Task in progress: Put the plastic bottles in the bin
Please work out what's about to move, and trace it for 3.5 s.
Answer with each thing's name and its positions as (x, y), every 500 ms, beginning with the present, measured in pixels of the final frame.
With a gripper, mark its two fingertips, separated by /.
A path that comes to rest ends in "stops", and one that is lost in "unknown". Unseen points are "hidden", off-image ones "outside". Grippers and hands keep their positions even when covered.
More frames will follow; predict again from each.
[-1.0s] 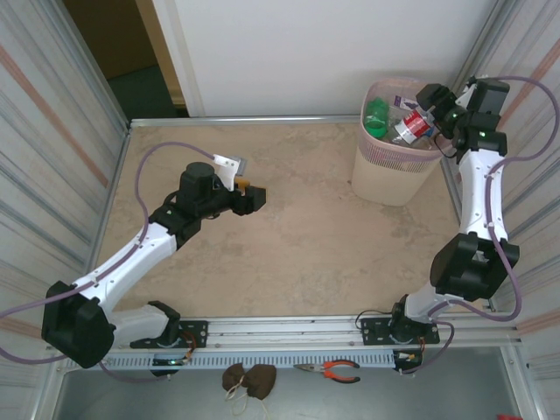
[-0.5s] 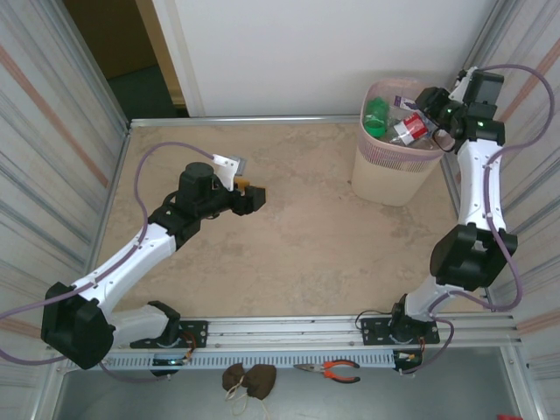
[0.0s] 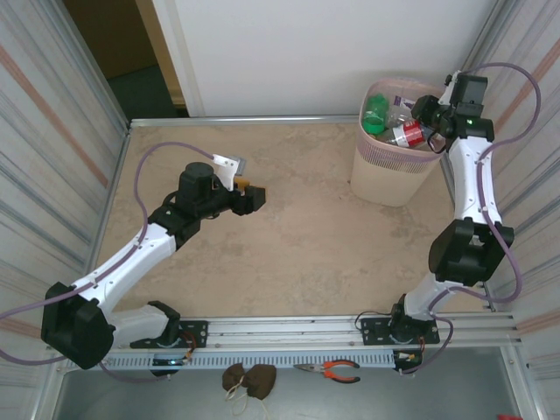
robot's left gripper: (250, 184)/(267, 191) (244, 181)/(261, 188) (212, 184)/(240, 192) (179, 202)/(211, 207) (167, 210)/(198, 213) (178, 198)/(206, 203) stops
robot's right gripper: (419, 108)/(428, 113) (428, 119)/(452, 128) (415, 160)/(449, 171) (392, 203)/(422, 213) (384, 195)/(413, 202) (379, 194)/(408, 199) stops

